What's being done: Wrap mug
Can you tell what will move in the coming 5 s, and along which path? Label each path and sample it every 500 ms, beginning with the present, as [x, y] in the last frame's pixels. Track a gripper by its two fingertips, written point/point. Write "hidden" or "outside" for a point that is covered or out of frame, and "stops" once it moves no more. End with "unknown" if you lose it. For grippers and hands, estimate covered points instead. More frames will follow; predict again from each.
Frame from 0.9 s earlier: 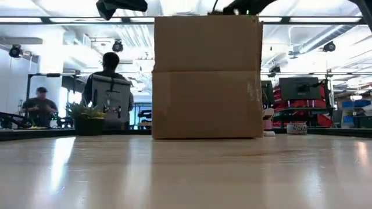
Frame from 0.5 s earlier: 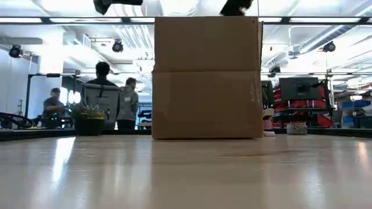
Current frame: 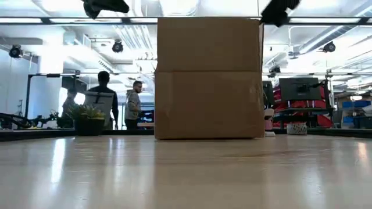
brown cardboard box: [209, 78] [191, 77] [181, 76] [172, 76] stops
left gripper: [128, 10]/[94, 19] [117, 30]/[85, 46] [111, 40]/[81, 58] [105, 51]/[76, 71] [107, 52]/[76, 72] [108, 54]/[75, 73] [99, 52]/[71, 77] [92, 49]/[69, 80] [92, 51]/[71, 82] [94, 63]/[77, 87] [95, 75]/[80, 92]
right gripper: [260, 22]/[278, 26] [274, 23]/[289, 44] [274, 40]/[291, 62] [274, 57]/[294, 80] [276, 61]/[298, 85] [279, 64]/[302, 90] [279, 64]/[303, 91] stops

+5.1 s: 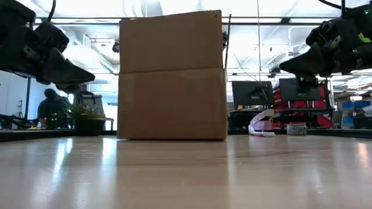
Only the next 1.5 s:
left gripper: [95, 77]/[80, 93] [94, 82]/[79, 96] [94, 85]/[78, 98] [94, 85]/[78, 98]

